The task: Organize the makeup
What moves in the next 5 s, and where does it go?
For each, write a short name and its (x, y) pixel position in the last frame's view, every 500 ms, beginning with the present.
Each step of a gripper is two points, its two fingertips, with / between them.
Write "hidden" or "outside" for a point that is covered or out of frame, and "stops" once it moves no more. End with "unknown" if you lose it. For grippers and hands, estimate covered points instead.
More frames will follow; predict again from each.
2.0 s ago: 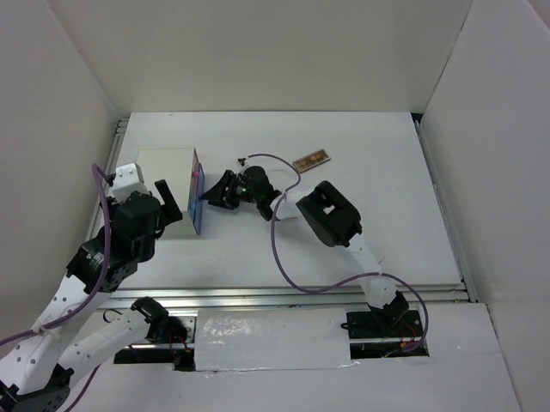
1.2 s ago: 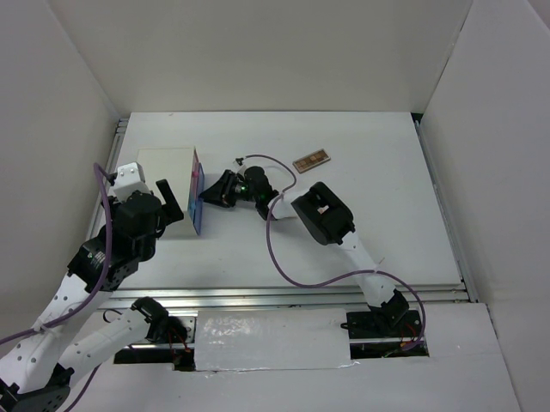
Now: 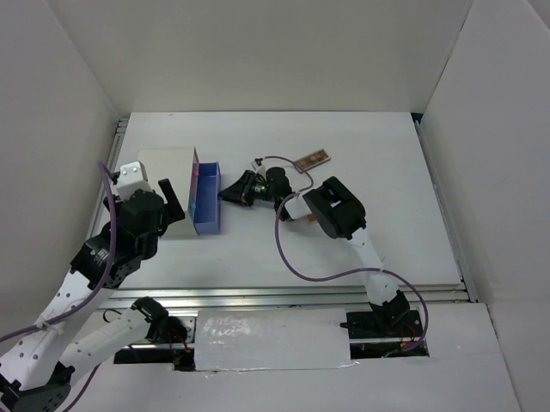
blue drawer: (197, 198) (209, 198) stops
multicolored square eyeshadow palette: hidden (286, 208) (286, 208) (286, 208) (286, 208) (286, 208) (285, 207) hidden hidden hidden (217, 201)
robot's left gripper: (140, 208)/(173, 198) (141, 208)/(174, 198) (141, 208)/(175, 198) (169, 201)/(201, 196) (261, 197)/(289, 199) (274, 204)/(300, 207) (271, 206)/(296, 208) (272, 206)/(293, 208) (230, 162)/(254, 162) (193, 184)/(216, 184) (202, 186)/(229, 186)
robot's right gripper: (220, 194)/(221, 196) (233, 193)/(235, 196) (232, 170)/(240, 178) (278, 171)/(300, 182) (358, 159)/(384, 175) (340, 180)/(366, 188) (334, 183)/(361, 189) (333, 183)/(359, 189) (332, 183)/(358, 189) stops

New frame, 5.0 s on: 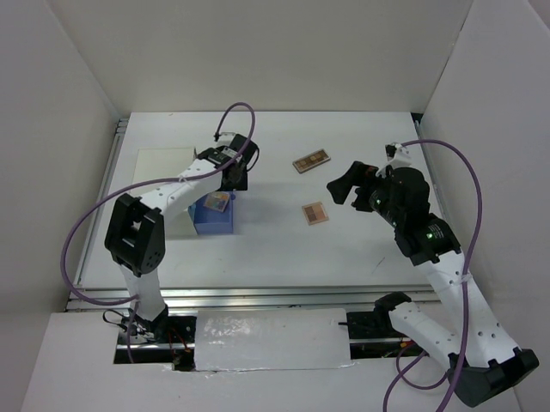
brown square eyeshadow palette: (315, 213) (315, 213) (315, 213) (312, 214) (309, 219) (304, 221) (277, 216) hidden (211, 203) (211, 203) hidden
robot's left gripper: (205, 186)/(232, 186) (301, 199)/(328, 197) (310, 202)/(336, 198) (295, 209)/(320, 206) (291, 215)/(316, 213) (291, 219)/(311, 217) (263, 209)/(285, 212) (201, 178)/(223, 180) (192, 182)/(219, 185) (195, 184)/(227, 184) (192, 201)/(225, 205)
robot's right gripper: (330, 184)/(356, 189) (355, 175)/(382, 187) (350, 182)/(377, 192) (346, 184)/(373, 193) (343, 188)/(369, 196) (341, 189)/(367, 197) (341, 189)/(367, 197) (334, 188)/(359, 196) (326, 185)/(350, 192) (302, 146)/(325, 159) (301, 156)/(320, 171)

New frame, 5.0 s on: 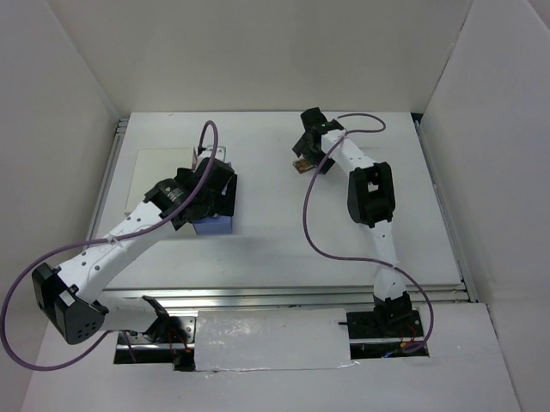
long brown eyeshadow palette: (311, 161) (310, 158) (311, 159) (309, 169) (302, 181) (301, 181) (300, 188) (258, 186) (219, 185) (208, 193) (207, 197)
robot's left gripper: (193, 200)/(225, 203) (196, 198)/(228, 202) (194, 199)/(226, 204) (195, 200)/(227, 206) (199, 200)/(230, 206) (198, 199)/(229, 204) (199, 199)/(230, 204) (182, 196)/(215, 197) (165, 196)/(199, 192) (160, 199)/(194, 193) (149, 203)/(183, 192)
robot's right gripper: (301, 157)/(320, 172) (300, 154)/(316, 165) (305, 163)/(318, 168) (301, 174)/(320, 180) (294, 184)/(314, 189) (291, 180)/(310, 184) (294, 184)/(309, 187) (263, 187)/(277, 188) (203, 181)/(216, 186) (211, 174)/(231, 181) (245, 180)/(245, 180)

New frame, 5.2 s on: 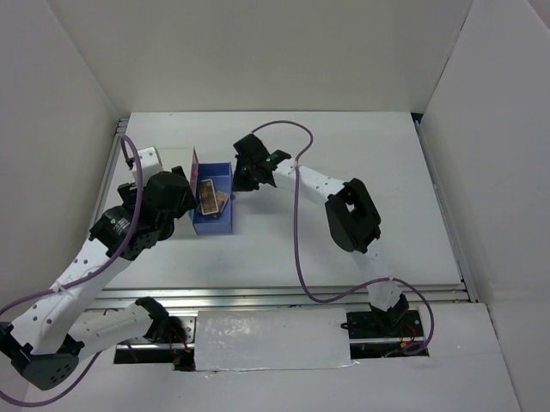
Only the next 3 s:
blue drawer: (211, 198) (197, 199) (184, 198) (174, 198) stops
multicolored square eyeshadow palette: (217, 201) (203, 203) hidden hidden hidden hidden hidden
brown square eyeshadow palette: (215, 203) (202, 204) (194, 203) hidden hidden hidden hidden
long brown eyeshadow palette: (207, 197) (197, 197) (190, 197) hidden hidden hidden hidden
robot's left gripper: (150, 203)/(183, 192) (151, 201)/(185, 190) (151, 200)/(185, 190) (151, 200)/(185, 190) (158, 198)/(191, 189) (132, 197)/(167, 185) (93, 219)/(127, 202)
robot's right gripper: (234, 189)/(234, 189) (217, 201)/(217, 201) (202, 203)/(202, 203) (195, 204)/(196, 205) (245, 171)/(272, 176) (364, 182)/(396, 187) (414, 203)/(444, 209)

